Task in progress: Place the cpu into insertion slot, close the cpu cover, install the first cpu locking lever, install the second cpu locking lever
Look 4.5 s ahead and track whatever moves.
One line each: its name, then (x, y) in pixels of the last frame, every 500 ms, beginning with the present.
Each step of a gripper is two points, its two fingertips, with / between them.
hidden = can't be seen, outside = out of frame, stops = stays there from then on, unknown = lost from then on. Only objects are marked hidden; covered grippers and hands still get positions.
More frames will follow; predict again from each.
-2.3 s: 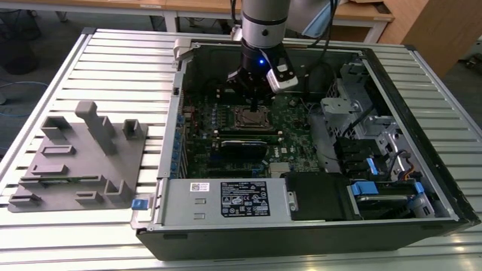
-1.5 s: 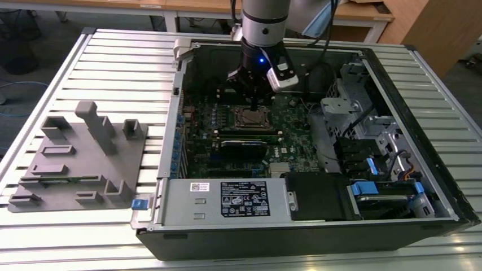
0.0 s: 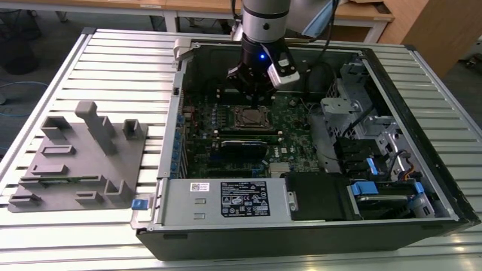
gripper: (255, 112)/(255, 112) (255, 113)/(255, 113) (255, 115)/(255, 115) (255, 117)/(255, 117) (256, 120)/(255, 120) (256, 122)/(255, 122) (256, 124)/(255, 124) (255, 124)/(255, 124) (252, 125)/(252, 125) (249, 125)/(249, 125)

